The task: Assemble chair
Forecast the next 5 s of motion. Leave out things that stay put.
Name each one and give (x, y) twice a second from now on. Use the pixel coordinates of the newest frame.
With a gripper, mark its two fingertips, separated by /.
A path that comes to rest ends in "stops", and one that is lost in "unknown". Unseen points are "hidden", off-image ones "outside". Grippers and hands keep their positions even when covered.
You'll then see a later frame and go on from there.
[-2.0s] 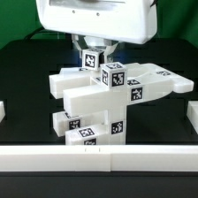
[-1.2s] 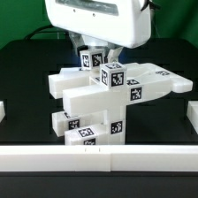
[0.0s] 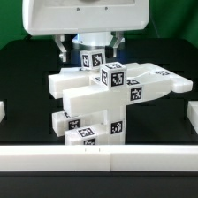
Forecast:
white cube chair nut: (93, 60) (93, 60) (92, 60) (88, 61) (84, 61) (86, 60) stops
white toy chair: (113, 101) (113, 101) (112, 101) (106, 102) (103, 101) (99, 102) stops
gripper: (70, 61)/(106, 57) (78, 61)/(98, 58) (80, 61)/(96, 59) (81, 60)/(98, 60) (83, 59)/(97, 62) (86, 59)/(100, 63) (78, 58)/(108, 64) (74, 60)/(111, 62) (68, 62)/(106, 60) (66, 64)/(100, 59) (74, 63)/(92, 60)

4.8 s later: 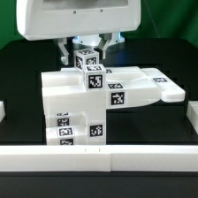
white cube chair nut: (86, 60) (86, 61) (83, 61) (80, 61) (79, 61) (80, 61) (80, 61) (80, 61) (80, 61) (81, 61) (79, 62)
white toy chair: (99, 102) (99, 102) (97, 102) (95, 102) (94, 102) (94, 102) (94, 102) stops
gripper: (70, 63)/(96, 60) (75, 63)/(90, 61) (75, 62)/(91, 62) (77, 61)/(91, 63) (80, 61)/(91, 64) (72, 60)/(100, 66) (65, 62)/(103, 63) (63, 64)/(100, 61) (61, 66)/(94, 60) (70, 64)/(83, 61) (68, 64)/(84, 62)

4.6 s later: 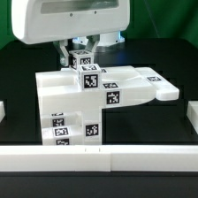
white cube chair nut: (81, 62) (78, 62) (76, 62) (75, 62) stops
white toy chair: (94, 102) (92, 102) (91, 102) (89, 101) stops
gripper: (70, 64)/(83, 61) (68, 64)/(84, 62) (70, 63)/(86, 64) (73, 62)/(87, 65) (69, 61)/(93, 66) (61, 62)/(97, 65) (57, 64)/(96, 63) (56, 65)/(90, 61) (62, 65)/(81, 62) (64, 64)/(80, 63) (64, 64)/(81, 64)

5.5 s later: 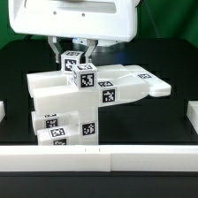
gripper: (65, 63)/(81, 65) (70, 63)/(83, 66) (66, 61)/(89, 68) (60, 62)/(95, 66) (57, 64)/(96, 65) (55, 66)/(91, 63) (63, 65)/(82, 63) (64, 65)/(80, 64) (63, 64)/(80, 65) (66, 63)/(81, 66) (71, 63)/(82, 67)

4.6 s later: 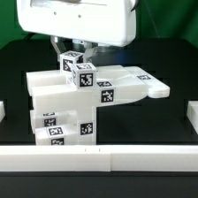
white toy chair: (86, 101) (86, 101) (86, 101) (85, 101) (85, 101) (85, 101) (85, 101) (85, 101) (85, 101) (83, 102) (81, 102)
gripper: (67, 63)/(81, 66) (72, 63)/(82, 67) (69, 62)/(86, 69) (62, 63)/(94, 69) (58, 65)/(96, 67) (56, 66)/(94, 66) (55, 68)/(90, 64) (61, 67)/(83, 65) (64, 66)/(80, 65) (66, 65)/(82, 66) (71, 65)/(85, 67)

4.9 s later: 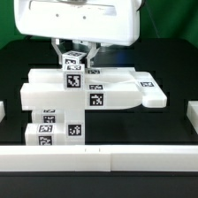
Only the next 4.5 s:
white toy chair: (81, 102) (82, 102) (79, 102) (78, 102) (77, 102) (77, 102) (77, 102) (77, 102) (73, 102) (66, 102)
gripper: (69, 65)/(84, 67) (73, 64)/(85, 68) (74, 64)/(85, 69) (66, 63)/(94, 70) (60, 65)/(96, 69) (56, 67)/(94, 66) (55, 68)/(91, 65) (61, 68)/(83, 65) (64, 67)/(80, 66) (64, 66)/(80, 67)

